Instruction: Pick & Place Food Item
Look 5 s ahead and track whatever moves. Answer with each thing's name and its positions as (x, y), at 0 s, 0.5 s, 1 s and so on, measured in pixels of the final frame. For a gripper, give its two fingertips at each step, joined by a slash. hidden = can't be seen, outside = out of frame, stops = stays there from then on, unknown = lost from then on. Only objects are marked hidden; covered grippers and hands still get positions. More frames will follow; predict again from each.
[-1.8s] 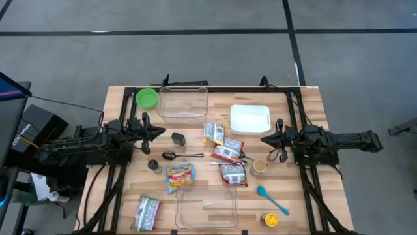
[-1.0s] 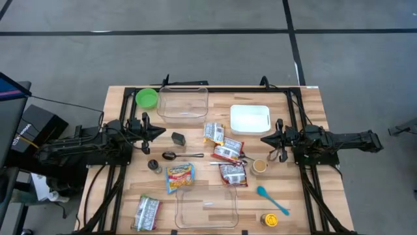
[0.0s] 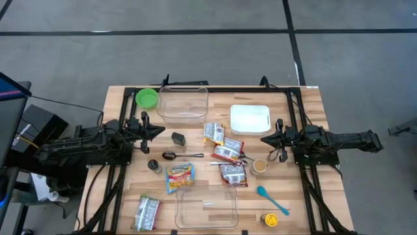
robot's left gripper: (166, 129)/(166, 129) (159, 123)/(159, 123) (140, 116)/(140, 116) (137, 115)/(137, 115) (172, 125)/(172, 125) (181, 129)/(181, 129) (177, 129)/(177, 129) (178, 138)/(178, 138) (177, 142)/(177, 142) (177, 133)/(177, 136) (182, 129)/(181, 137)

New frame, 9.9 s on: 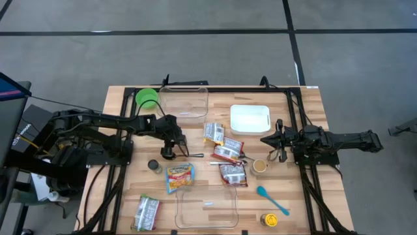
small black box: (180, 140) (180, 140) (181, 140) (185, 137) (184, 120) (182, 100) (180, 97) (181, 96) (187, 99) (193, 99) (193, 98)
robot's left gripper: (180, 136)/(179, 143) (180, 137)/(179, 142) (181, 136)/(180, 141) (184, 135)/(183, 140) (184, 120)/(185, 126) (176, 97)/(178, 102) (177, 88)/(179, 93) (183, 94)/(185, 99) (190, 96)/(192, 101) (196, 96)/(198, 100) (193, 94)/(194, 99)

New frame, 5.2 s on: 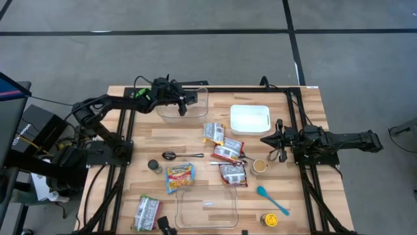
small black box: (191, 97) (193, 101) (194, 102) (193, 103) stops
robot's left gripper: (192, 94)/(194, 98) (194, 98)/(196, 102) (195, 99)/(196, 103) (195, 101)/(196, 105) (195, 100)/(196, 105) (194, 99)/(196, 106) (192, 97)/(195, 103) (188, 100)/(189, 107) (181, 121)/(181, 126) (177, 141)/(176, 146) (177, 145)/(176, 150)

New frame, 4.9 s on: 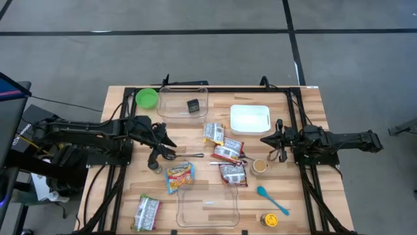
robot's left gripper: (176, 147)/(176, 152) (177, 145)/(177, 151) (174, 146)/(173, 152) (170, 153)/(169, 159) (167, 158)/(166, 163) (167, 157)/(166, 162) (163, 164)/(163, 166) (153, 168)/(153, 168) (151, 167)/(151, 167) (160, 169)/(160, 169) (165, 168)/(165, 168)

